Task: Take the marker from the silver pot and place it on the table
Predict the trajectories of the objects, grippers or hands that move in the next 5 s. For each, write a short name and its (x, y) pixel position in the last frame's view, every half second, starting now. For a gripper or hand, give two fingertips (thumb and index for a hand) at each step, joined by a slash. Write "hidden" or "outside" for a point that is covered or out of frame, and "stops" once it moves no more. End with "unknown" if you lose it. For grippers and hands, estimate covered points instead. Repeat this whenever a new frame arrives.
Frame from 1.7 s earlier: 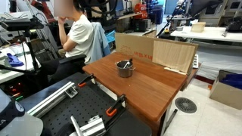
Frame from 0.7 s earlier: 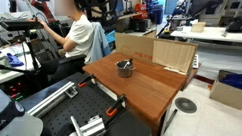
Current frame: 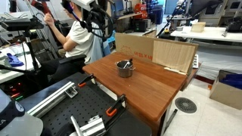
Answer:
black and white marker: (127, 65) (127, 65) (127, 65) (127, 65) (127, 65) (127, 65) (127, 65) (127, 65) (126, 65) (125, 63) (121, 60)
human hand on the left: (49, 14)/(47, 14) (55, 15)/(54, 14) (61, 15)/(61, 13) (66, 15)/(68, 13) (68, 16)/(69, 15) (69, 18)/(70, 16) (66, 18)/(66, 16) (61, 18)/(59, 16) (59, 19)/(59, 18) (62, 20)/(64, 19) (62, 20)/(64, 18)
gripper: (104, 41)/(91, 33) (111, 47)/(100, 39) (118, 56)/(110, 49) (125, 60)/(117, 53) (129, 60)/(121, 54) (132, 61)/(125, 55) (133, 62)/(125, 55) (133, 62)/(128, 58) (131, 61)/(130, 60) (131, 60)/(129, 59) (125, 53)/(123, 52)

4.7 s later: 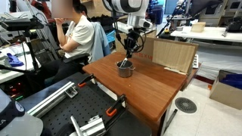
black and white marker: (124, 62) (119, 59) (116, 58) (112, 56) (108, 55) (104, 55) (105, 56) (107, 58) (109, 59) (113, 61) (114, 63)
gripper: (130, 58)/(128, 57) (122, 53)/(120, 52) (116, 52)/(114, 51) (112, 49)/(110, 48) (106, 46)/(104, 45) (103, 47)/(101, 45) (105, 48)/(103, 47) (108, 54)/(106, 53) (114, 54)/(113, 52) (121, 57)/(120, 56) (124, 62)/(122, 61)

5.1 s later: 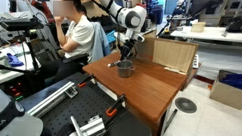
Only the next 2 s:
gripper: (124, 62)/(122, 60) (126, 63)/(121, 58) (128, 59)/(122, 54) (127, 48)/(120, 43) (123, 41)/(115, 36)

